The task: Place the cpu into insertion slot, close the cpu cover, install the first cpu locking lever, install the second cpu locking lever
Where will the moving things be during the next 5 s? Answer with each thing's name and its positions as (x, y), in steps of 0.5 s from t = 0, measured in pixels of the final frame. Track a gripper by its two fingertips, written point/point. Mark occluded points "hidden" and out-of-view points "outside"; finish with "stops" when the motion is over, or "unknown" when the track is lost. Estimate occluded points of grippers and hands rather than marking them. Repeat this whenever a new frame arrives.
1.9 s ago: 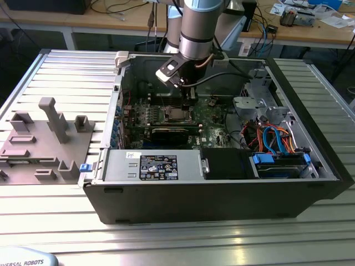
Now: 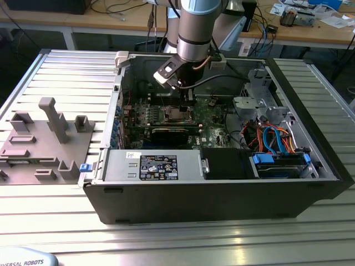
gripper: (183, 111)/(183, 111) (182, 111)/(182, 111) (181, 112)/(181, 112) (180, 113)/(180, 112) (179, 113)/(179, 112) (178, 112)/(178, 112) (174, 112)/(174, 112) (173, 113)/(173, 112) stops

